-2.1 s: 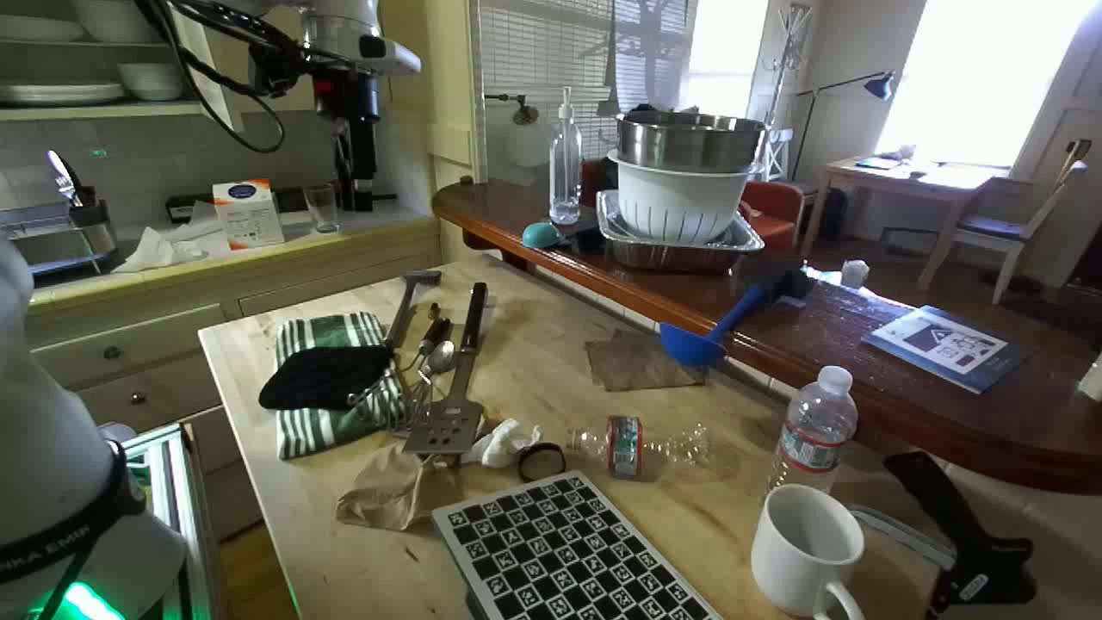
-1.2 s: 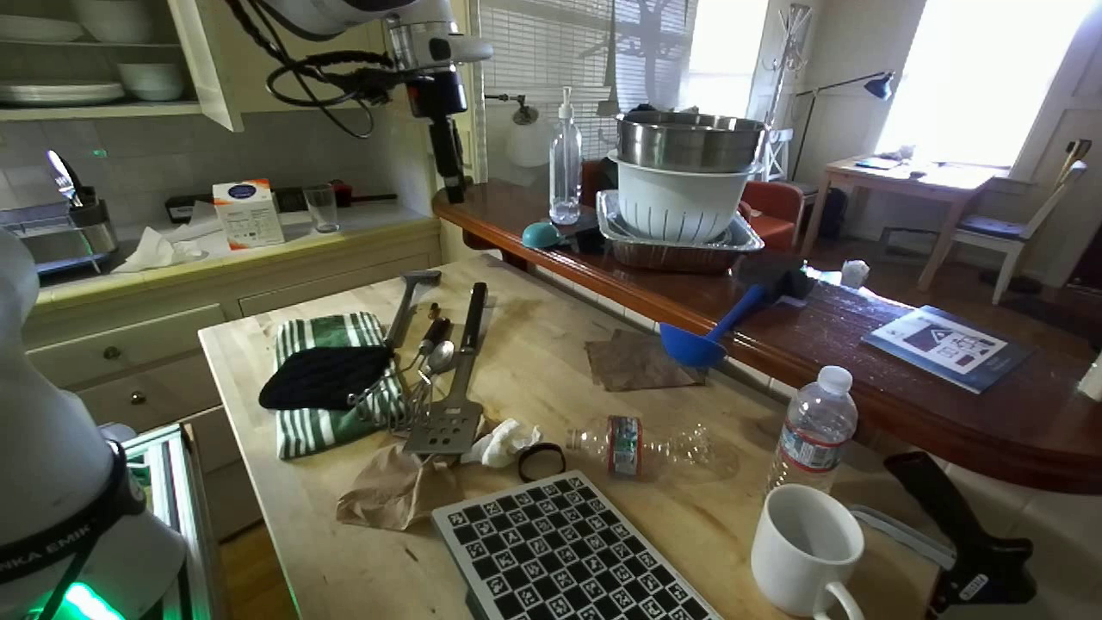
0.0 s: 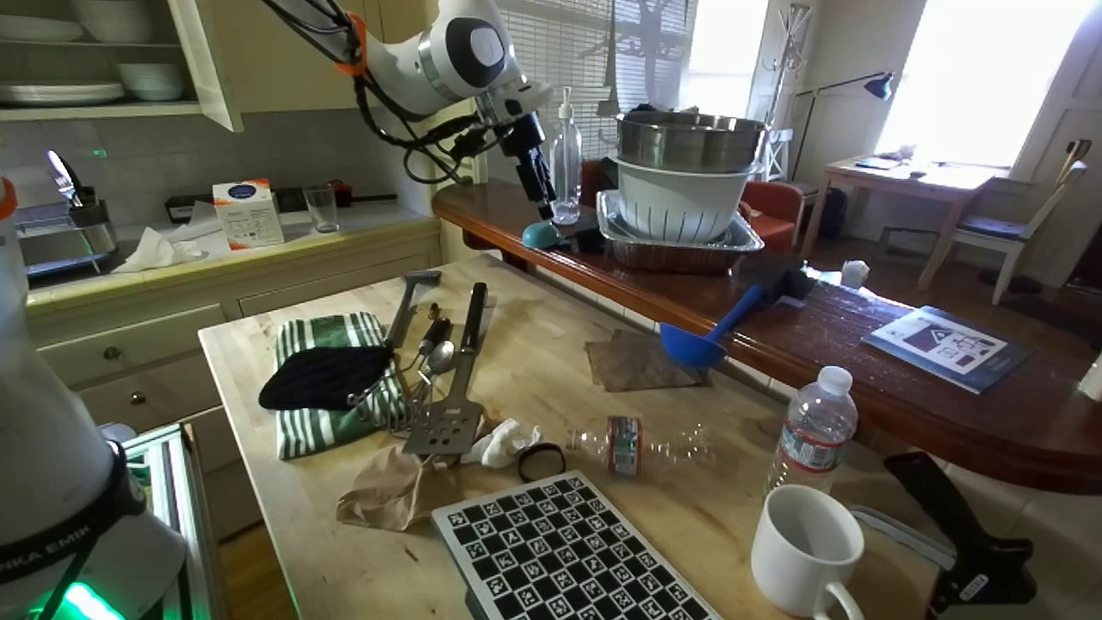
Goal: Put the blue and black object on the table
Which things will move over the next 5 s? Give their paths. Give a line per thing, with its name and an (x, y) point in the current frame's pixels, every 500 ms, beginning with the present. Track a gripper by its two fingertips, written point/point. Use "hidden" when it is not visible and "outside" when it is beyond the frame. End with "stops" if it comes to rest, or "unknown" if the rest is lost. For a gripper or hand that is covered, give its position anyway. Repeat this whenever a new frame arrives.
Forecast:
teal scoop with black block: (563, 231) (563, 231) (563, 231) (563, 231) (563, 231) (563, 231) (563, 231) (561, 229) (549, 220) (514, 223) (470, 232)
gripper: (551, 217)/(553, 202) (572, 218)/(572, 199) (572, 223)/(572, 203) (569, 229)/(570, 210) (572, 240)/(573, 227) (573, 242)/(573, 231) (576, 240)/(576, 235) (573, 238)/(573, 232) (561, 227)/(561, 222) (536, 207)/(539, 203) (457, 215)/(466, 215)

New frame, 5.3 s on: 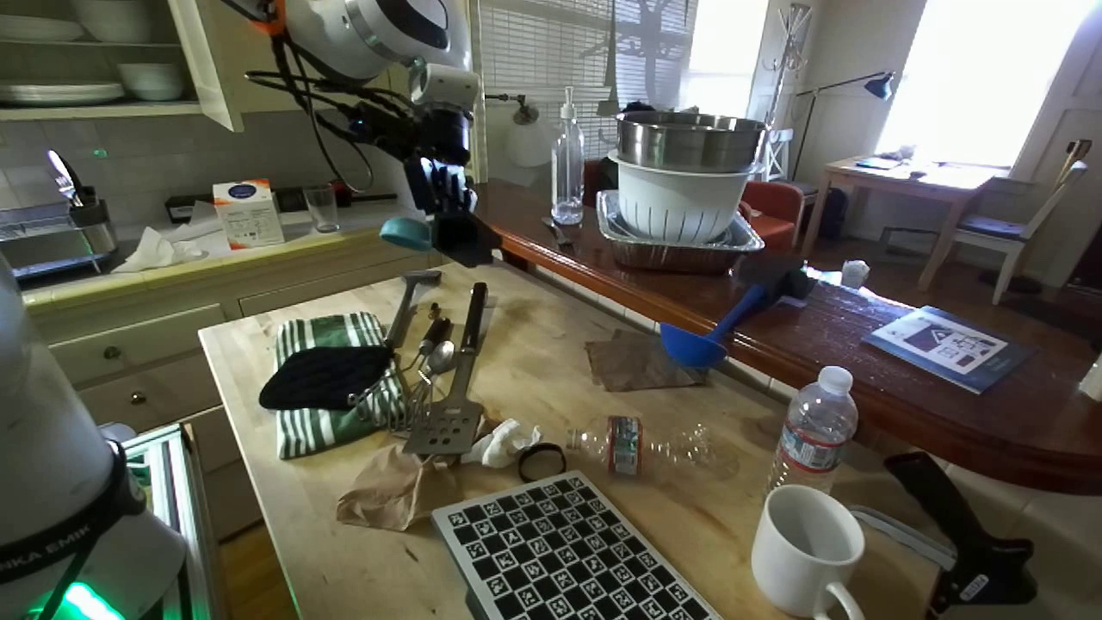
teal scoop with black block: (441, 238) (468, 273) (487, 290) (538, 302) (548, 282) (543, 289) (539, 307) (541, 327) (542, 346) (544, 359) (546, 363)
gripper: (444, 247)/(454, 252) (470, 280)/(478, 284) (495, 299)/(499, 309) (555, 303)/(554, 317) (565, 274)/(564, 290) (564, 276)/(564, 291) (555, 308)/(553, 322) (552, 336)/(550, 349) (556, 352)/(555, 362) stops

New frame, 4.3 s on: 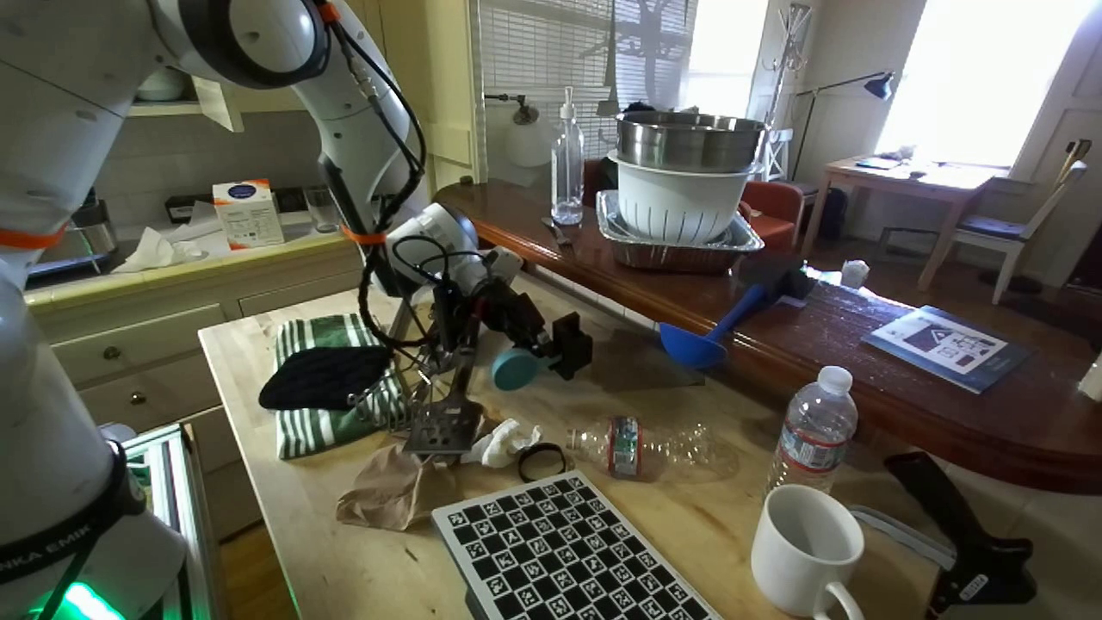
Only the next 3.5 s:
gripper: (558, 353)/(557, 363) (559, 352)/(557, 368) (560, 342)/(558, 366) (554, 313)/(552, 347) (554, 287)/(551, 320) (522, 253)/(512, 284) (518, 263)/(506, 275) (508, 256)/(499, 253)

